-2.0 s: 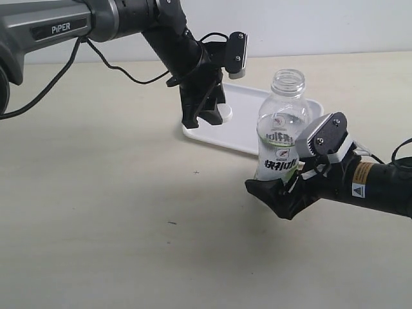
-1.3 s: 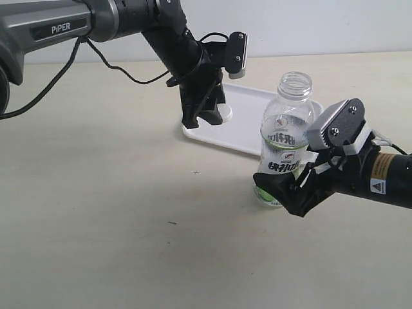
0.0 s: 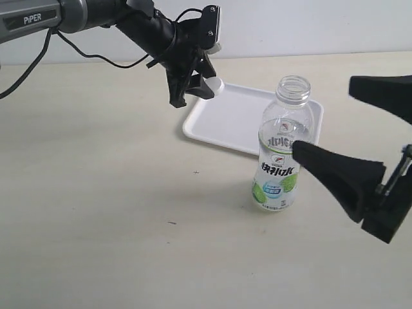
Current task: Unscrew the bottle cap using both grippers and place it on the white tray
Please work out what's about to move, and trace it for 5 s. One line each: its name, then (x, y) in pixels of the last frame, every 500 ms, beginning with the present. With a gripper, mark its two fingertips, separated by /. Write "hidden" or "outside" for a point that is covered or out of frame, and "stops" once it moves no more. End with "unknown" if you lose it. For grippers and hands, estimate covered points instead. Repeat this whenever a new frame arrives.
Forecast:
white bottle cap: (214, 86) (232, 68) (220, 80) (218, 98) (218, 110) (223, 113) stops
robot's left gripper: (216, 77)/(213, 98) (233, 58)/(231, 80) (225, 69)/(217, 91) (223, 92)/(213, 111) (224, 96)/(216, 116) (229, 94)/(220, 116) (198, 94)/(197, 97) (141, 57)/(141, 57) (76, 10)/(77, 10) outside outside
robot's right gripper: (291, 149)/(345, 86) (337, 148)/(406, 65) (335, 153)/(404, 68) (332, 160)/(399, 70) (330, 165)/(396, 73) (330, 166)/(396, 73) (329, 166)/(395, 74) (330, 165)/(396, 74) (330, 169)/(382, 88) (326, 187)/(372, 96) (355, 136)/(358, 133)

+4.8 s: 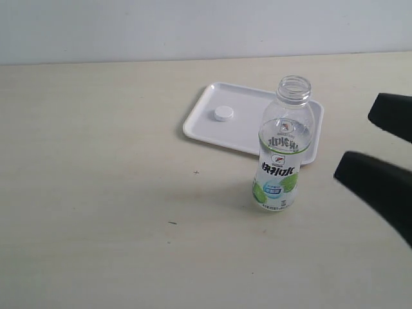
robot's right gripper: (334, 170)/(367, 107) (359, 134)/(360, 133) (371, 127)/(373, 125) outside outside outside stops

